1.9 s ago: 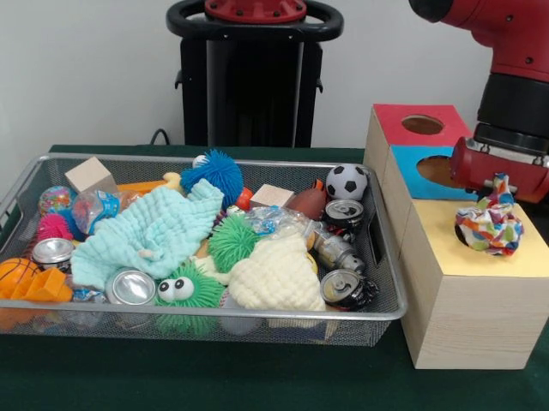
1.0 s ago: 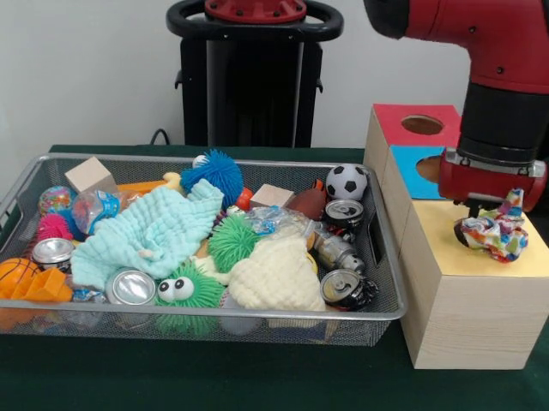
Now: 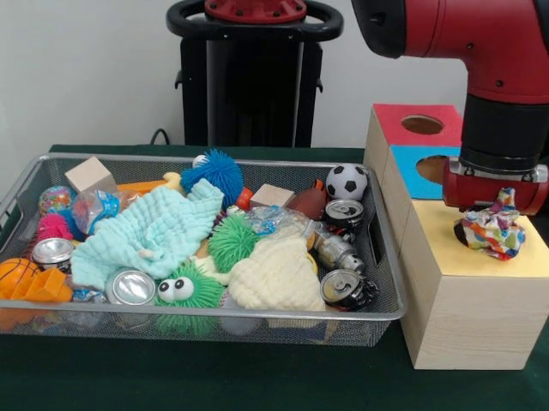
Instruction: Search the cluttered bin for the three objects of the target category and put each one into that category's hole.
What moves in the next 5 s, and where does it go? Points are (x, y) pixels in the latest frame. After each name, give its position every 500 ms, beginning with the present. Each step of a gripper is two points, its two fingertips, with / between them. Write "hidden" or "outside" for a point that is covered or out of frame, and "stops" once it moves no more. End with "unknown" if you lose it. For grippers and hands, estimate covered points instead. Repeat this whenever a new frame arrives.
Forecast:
crumpled multicolored paper: (494, 229) (498, 226) (496, 231) (491, 219) (490, 207) (489, 211) (490, 219) stops
gripper: (474, 261)/(474, 261) (484, 251)/(484, 251) (494, 225)/(494, 225) (520, 194)/(520, 194) (521, 191)/(521, 191) (520, 192)/(520, 192) (518, 194)/(518, 194) (516, 196)/(516, 196) (511, 195)/(511, 195) (506, 157)/(506, 157) (523, 124)/(523, 124)

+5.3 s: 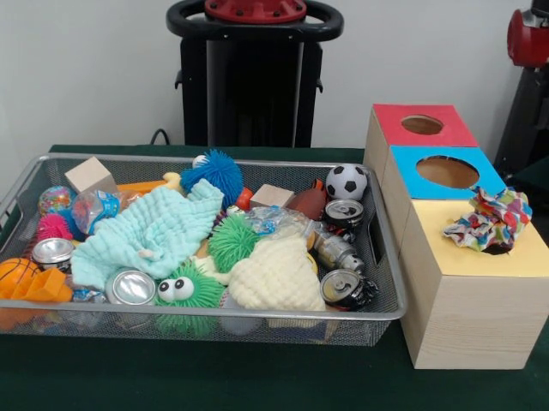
gripper: (537, 125)/(537, 125) (544, 151)/(544, 151) (530, 157)/(530, 157) (535, 139)/(535, 139) (547, 139)/(547, 139) (527, 156)/(527, 156) (495, 175)/(495, 175) (460, 182)/(460, 182) (455, 188)/(455, 188) (463, 191)/(463, 191) (463, 191)/(463, 191)

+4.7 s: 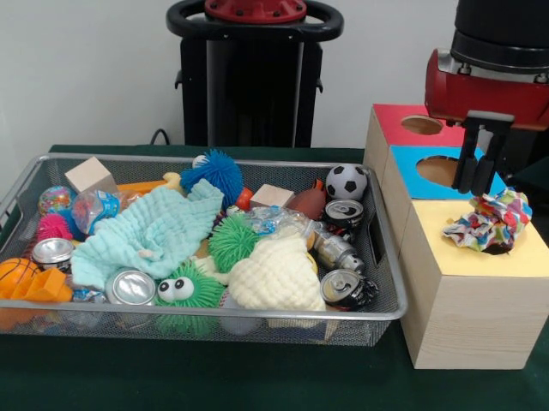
gripper: (463, 191)/(463, 191) (463, 191)/(463, 191) (465, 192)/(465, 192) (467, 212)/(467, 212) (465, 220)/(465, 220) (479, 221)/(479, 221) (505, 220)/(505, 220) (513, 227)/(513, 227) (503, 228)/(503, 228) (499, 212)/(499, 212) (489, 193)/(489, 193)

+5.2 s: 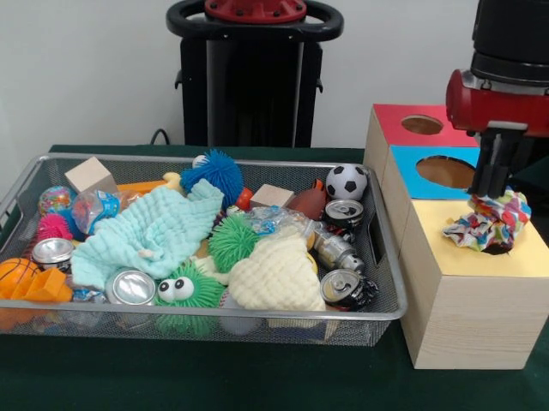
crumpled multicolored paper: (490, 221) (490, 221) (490, 221) (491, 223) (495, 226) (495, 232) (493, 236) (495, 239) (497, 240) hidden hidden
gripper: (481, 194)/(481, 194) (472, 199)/(472, 199) (473, 202)/(473, 202) (478, 214)/(478, 214) (486, 234)/(486, 234) (486, 250)/(486, 250) (475, 262)/(475, 262) (470, 264)/(470, 264) (483, 256)/(483, 256) (500, 234)/(500, 234) (508, 225)/(508, 225)

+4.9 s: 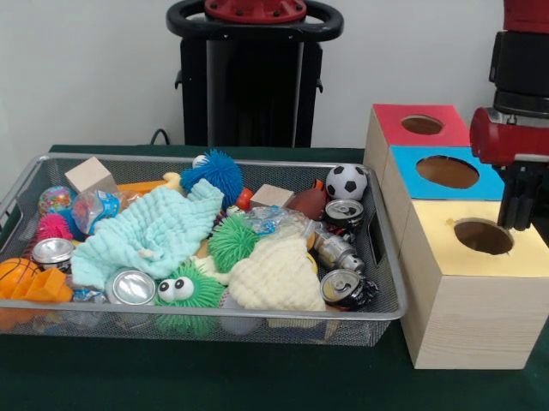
gripper: (507, 226)/(507, 226) (480, 226)/(480, 226) (409, 216)/(364, 210) (312, 203)/(270, 197) (287, 180)/(245, 176) (332, 183)/(290, 182) (345, 206)/(303, 206) (363, 214)/(324, 215) (370, 227)/(332, 228) (347, 233)/(309, 234) (298, 251)/(260, 251)

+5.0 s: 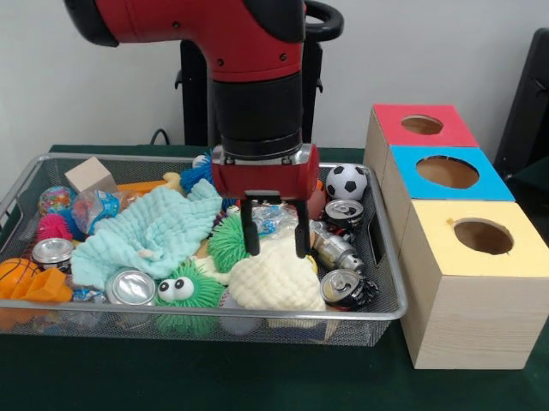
cream quilted cloth: (274, 276) (274, 276) (273, 279) (275, 281) (281, 275) (264, 238) (269, 189) (274, 166) (284, 155) (250, 137) (160, 130)
green spiky ball: (236, 244) (236, 244) (233, 247) (233, 249) (237, 247) (235, 246) (245, 251) (250, 253) stops
crushed clear plastic bottle: (279, 224) (279, 224) (279, 225) (280, 226) (283, 223) (283, 202) stops
gripper: (298, 251)/(260, 251) (280, 274)/(244, 273) (278, 288)/(243, 289) (262, 292)/(260, 292) (274, 281)/(274, 281) (261, 208)/(261, 208) (249, 135)/(249, 135) (258, 116)/(258, 116) (269, 103)/(269, 103) (238, 74)/(238, 74) (140, 63)/(140, 63)

